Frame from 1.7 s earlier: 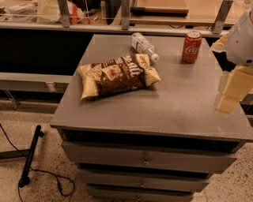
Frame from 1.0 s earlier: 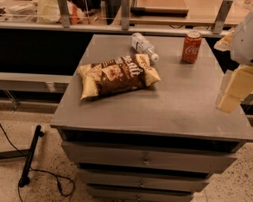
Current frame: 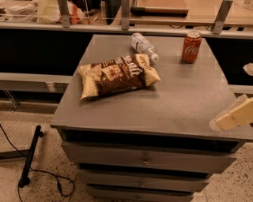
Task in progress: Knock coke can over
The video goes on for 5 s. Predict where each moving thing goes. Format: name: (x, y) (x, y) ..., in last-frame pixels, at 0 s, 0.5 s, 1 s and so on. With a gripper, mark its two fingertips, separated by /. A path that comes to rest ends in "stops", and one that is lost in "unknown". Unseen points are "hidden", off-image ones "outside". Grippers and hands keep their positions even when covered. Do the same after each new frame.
robot gripper: (211, 125)/(244, 67) (203, 122)/(249, 73) (197, 120)/(251, 81) (193, 118)/(251, 84) (191, 110)/(251, 78) (184, 98)/(247, 68) (172, 82)/(234, 59) (164, 71)/(226, 56) (161, 66)/(222, 54) (158, 60)/(218, 52) (160, 56)/(217, 48)

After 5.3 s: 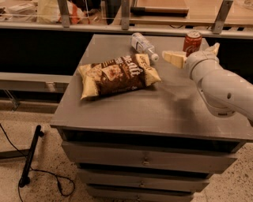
red Coca-Cola can: (192, 47) (192, 47) (192, 47) (192, 47) (192, 47) (191, 47) (191, 46) (188, 43) (186, 40) (185, 37) (191, 33)
robot gripper: (162, 54)/(218, 44) (166, 53)/(219, 42) (167, 52)/(218, 41) (165, 52)/(214, 41) (164, 51)/(211, 41) (171, 47)/(206, 40) (179, 44)/(202, 40) (176, 44)/(196, 36) (172, 44)/(189, 33) (172, 44)/(187, 28) (177, 42)/(192, 22)

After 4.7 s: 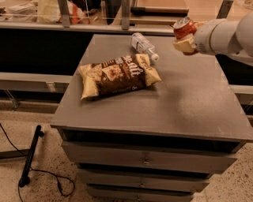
red Coca-Cola can: (187, 36) (192, 32) (201, 32) (210, 38) (208, 49) (196, 59) (188, 68) (182, 76) (176, 84) (176, 85) (175, 86)
robot gripper: (173, 43)/(189, 26) (178, 42)/(193, 20) (187, 45)/(200, 20) (198, 53)/(207, 24) (200, 66)/(204, 36) (192, 75)/(190, 47) (187, 84)/(180, 56) (183, 92)/(174, 65) (177, 99)/(168, 73) (177, 100)/(168, 73) (176, 101)/(167, 73)

